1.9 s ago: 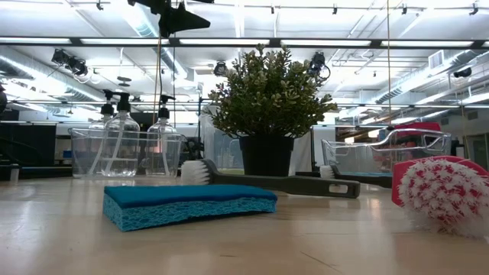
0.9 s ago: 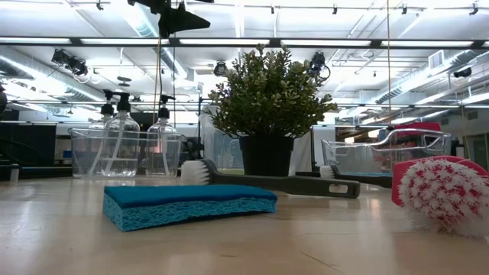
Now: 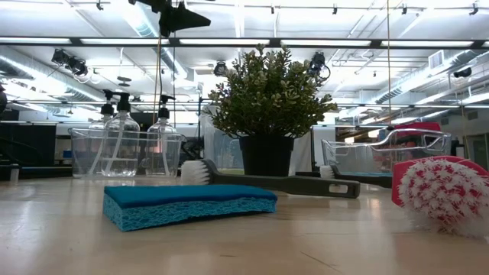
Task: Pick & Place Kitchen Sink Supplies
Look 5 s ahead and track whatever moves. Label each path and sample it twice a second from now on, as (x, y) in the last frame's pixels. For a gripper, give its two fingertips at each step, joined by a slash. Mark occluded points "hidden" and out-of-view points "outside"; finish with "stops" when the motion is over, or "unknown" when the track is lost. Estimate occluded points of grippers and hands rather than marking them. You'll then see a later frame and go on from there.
clear pump bottle: hidden hidden (400, 32) (275, 15) (235, 7) (226, 6) (227, 11) (234, 16) (242, 14) (238, 22) (232, 30)
robot's left gripper: (211, 23)/outside (212, 14)/outside (205, 4)/outside (205, 5)/outside outside outside outside outside outside outside outside

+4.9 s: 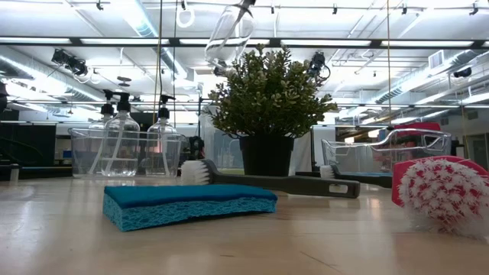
clear pump bottle: (232, 31) (230, 29) (230, 28) (232, 27) (216, 37) (199, 47) (186, 62) (181, 82) (174, 96) (167, 110) (164, 117)
robot's left gripper: outside outside outside outside (245, 6)/(250, 2) (218, 17)/(224, 14) (207, 43)/(215, 42) (189, 61)/(198, 62) (181, 73)/(190, 74) (177, 86)/(186, 87) (178, 94)/(188, 93)

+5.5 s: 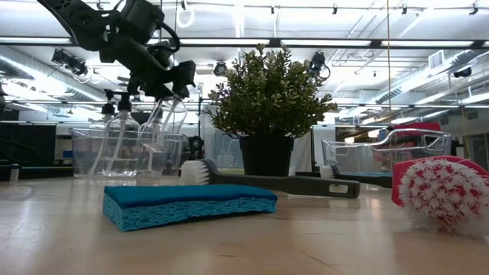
clear pump bottle: (164, 118) (170, 118) (175, 112) (177, 109) (175, 118) (174, 127) (172, 129) (170, 130) stops
clear pump bottle: (155, 141) (155, 141) (155, 141) (154, 141) (151, 140) (147, 140) (144, 140) stops
robot's left gripper: (177, 97)/(190, 95) (177, 98)/(191, 95) (180, 94)/(189, 92) (185, 86)/(193, 84) (184, 87)/(192, 86) (185, 86)/(200, 83) (198, 52)/(211, 48) (200, 66)/(200, 65) (198, 81)/(198, 81) (192, 87)/(192, 87) (185, 79)/(185, 79)

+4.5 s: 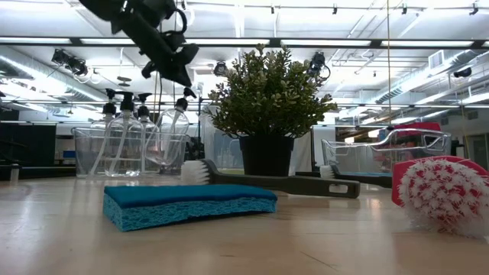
clear pump bottle: (170, 131) (168, 134) (167, 134) (162, 133) (151, 131) (140, 129) (133, 130) stops
clear plastic bin: (131, 154) (131, 154) (128, 154) (123, 153) (115, 153) (109, 153) stops
clear pump bottle: (125, 140) (125, 140) (122, 139) (116, 139) (105, 138) (96, 137) (92, 137) stops
clear pump bottle: (143, 140) (142, 140) (141, 140) (138, 139) (134, 138) (130, 137) stops
clear pump bottle: (106, 138) (106, 138) (105, 138) (102, 138) (98, 137) (94, 137) stops
robot's left gripper: (192, 86)/(192, 86) (187, 76)/(187, 76) (191, 88)/(191, 88) (186, 94)/(186, 94) (174, 85)/(174, 85) (162, 84)/(162, 84) (145, 76)/(145, 76) (138, 70)/(138, 70) (156, 50)/(156, 50) (153, 36)/(153, 36) (129, 58)/(129, 58)

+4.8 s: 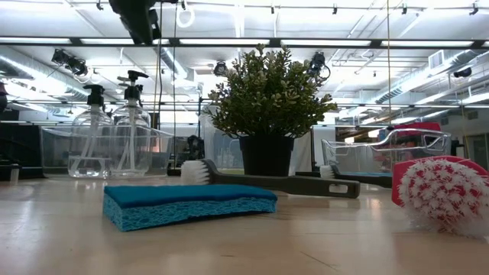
clear pump bottle: (131, 131) (131, 131) (131, 131) (144, 136) (158, 139) (161, 140) (165, 140) stops
clear plastic bin: (106, 153) (106, 153) (106, 153) (110, 153) (121, 154) (125, 154) (128, 154) stops
clear pump bottle: (92, 137) (92, 137) (92, 137) (99, 138) (115, 140) (118, 140) stops
clear pump bottle: (129, 137) (129, 137) (129, 137) (132, 138) (138, 140) (141, 140) (145, 141) stops
clear pump bottle: (92, 137) (92, 137) (92, 137) (94, 138) (100, 139) (105, 140) (109, 140) stops
robot's left gripper: (149, 43)/(149, 43) (116, 95)/(116, 95) (120, 132)/(120, 132) (131, 138)/(131, 138) (145, 140)/(145, 140) (147, 144)/(147, 144) (146, 146)/(147, 146) (164, 122)/(165, 122) (189, 84)/(189, 83) (202, 59)/(202, 58) (204, 44)/(204, 41)
robot's right gripper: outside outside outside outside outside outside outside outside outside outside outside/(331, 3)

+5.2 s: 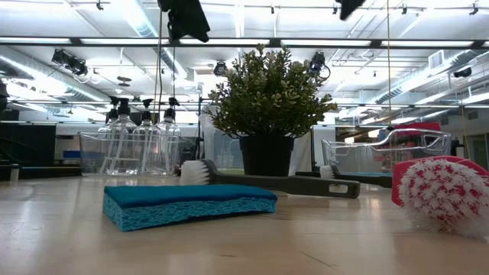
gray brush with white bristles: (370, 179) (370, 179) (370, 179) (370, 179) (370, 179) (368, 178) (365, 177) (363, 146) (354, 106) (314, 72) (288, 63)
robot's left gripper: (207, 42)/(207, 33) (207, 44)/(209, 20) (217, 24)/outside (222, 1)/outside outside outside outside outside outside outside (215, 4)/outside
robot's right gripper: outside/(344, 19) (374, 57)/(371, 70) (374, 113)/(377, 118) (369, 151)/(379, 151) (377, 177)/(391, 177) (390, 189)/(396, 190) (394, 190)/(395, 190) (397, 159)/(398, 159) (375, 113)/(376, 113) (331, 78)/(331, 78) (297, 69)/(298, 69)

